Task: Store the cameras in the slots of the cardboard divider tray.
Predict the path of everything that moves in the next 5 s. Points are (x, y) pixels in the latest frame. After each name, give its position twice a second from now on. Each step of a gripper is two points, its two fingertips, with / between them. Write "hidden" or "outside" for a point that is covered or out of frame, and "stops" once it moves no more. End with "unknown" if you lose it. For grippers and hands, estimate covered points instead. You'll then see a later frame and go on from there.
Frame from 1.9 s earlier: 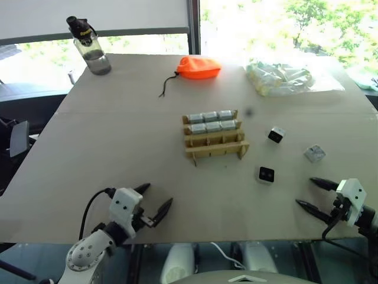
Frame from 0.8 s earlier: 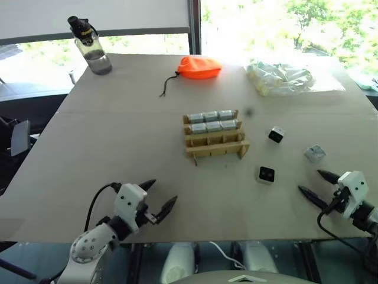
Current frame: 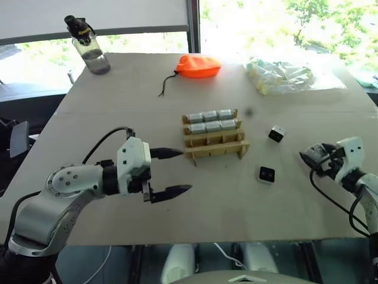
plastic-wrapped silver cube camera: (315, 154) (315, 154) (316, 154) (273, 132) (219, 145) (206, 146) (207, 147) (203, 143) (194, 134) (188, 133) (194, 131)
left gripper: (183, 153)/(192, 186) (185, 151)/(194, 183) (185, 147)/(195, 179) (181, 128)/(194, 155) (189, 126)/(199, 149) (199, 134)/(206, 155) (202, 140)/(206, 150) (199, 138)/(201, 148) (190, 129)/(193, 139) (184, 128)/(187, 137) (189, 126)/(192, 135)
right gripper: (320, 144)/(299, 152) (320, 145)/(299, 153) (320, 149)/(305, 155) (273, 122)/(266, 138) (214, 136)/(217, 151) (201, 139)/(208, 152) (201, 138)/(209, 152) (228, 136)/(225, 164) (268, 154)/(260, 183) (279, 160)/(271, 190) (282, 160)/(273, 190)

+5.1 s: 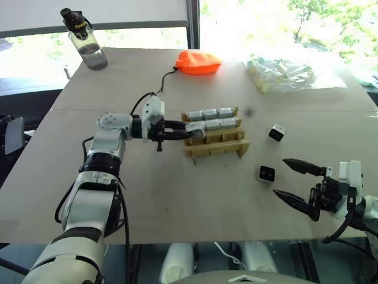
plastic-wrapped silver cube camera: (196, 131) (199, 131) (200, 137) stops
silver cube camera with black face: (266, 175) (266, 175) (266, 175) (266, 175) (266, 175) (266, 175) (266, 172) (241, 150) (218, 141) (213, 146) (211, 147)
left gripper: (190, 125)/(193, 134) (194, 127)/(197, 136) (199, 132)/(208, 142) (193, 137)/(193, 161) (174, 164)/(173, 196) (162, 173)/(165, 210) (159, 175)/(163, 213) (189, 143)/(195, 171) (206, 131)/(212, 150) (205, 133)/(211, 153) (207, 141)/(213, 154)
right gripper: (282, 160)/(273, 190) (282, 159)/(271, 189) (282, 159)/(271, 189) (282, 160)/(271, 190) (279, 165)/(268, 191) (272, 162)/(264, 186) (269, 165)/(264, 182) (243, 139)/(243, 159) (219, 129)/(223, 149) (213, 135)/(220, 151) (210, 137)/(217, 152)

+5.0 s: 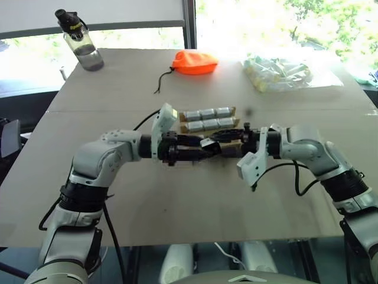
silver cube camera with black face: (211, 147) (211, 148) (211, 125) (213, 131) (217, 132) (214, 136) (212, 139) stops
silver cube camera with black face: (276, 134) (276, 134) (276, 134) (276, 134) (276, 134) (276, 134) (276, 134) (275, 133) (274, 132) (272, 131) (258, 127)
left gripper: (207, 141)/(213, 154) (206, 142)/(208, 152) (206, 120)/(209, 129) (209, 126)/(213, 136) (213, 127)/(217, 136) (209, 127)/(214, 142) (207, 122)/(209, 146) (189, 121)/(195, 147) (169, 125)/(181, 153) (149, 128)/(167, 159) (145, 132)/(163, 161)
right gripper: (210, 137)/(217, 152) (213, 132)/(217, 157) (252, 143)/(245, 174) (277, 160)/(262, 185) (283, 164)/(267, 187) (284, 161)/(267, 184) (285, 156)/(268, 179) (285, 143)/(270, 160) (280, 134)/(270, 147) (275, 126)/(270, 133) (261, 121)/(256, 130)

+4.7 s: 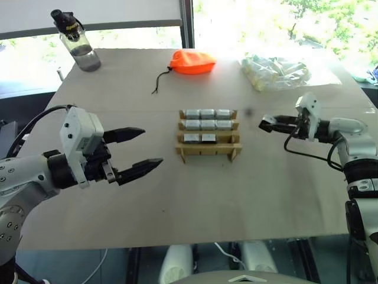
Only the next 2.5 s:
silver cube camera with black face: (268, 124) (251, 129) (234, 135) (227, 138) stops
left gripper: (145, 131)/(164, 159) (145, 133)/(162, 162) (144, 135)/(161, 165) (144, 137)/(159, 167) (143, 153)/(162, 177) (142, 170)/(166, 187)
right gripper: (272, 118)/(266, 126) (254, 123)/(250, 132) (237, 128)/(233, 139) (230, 126)/(228, 142) (250, 135)/(247, 155) (278, 157)/(268, 175)

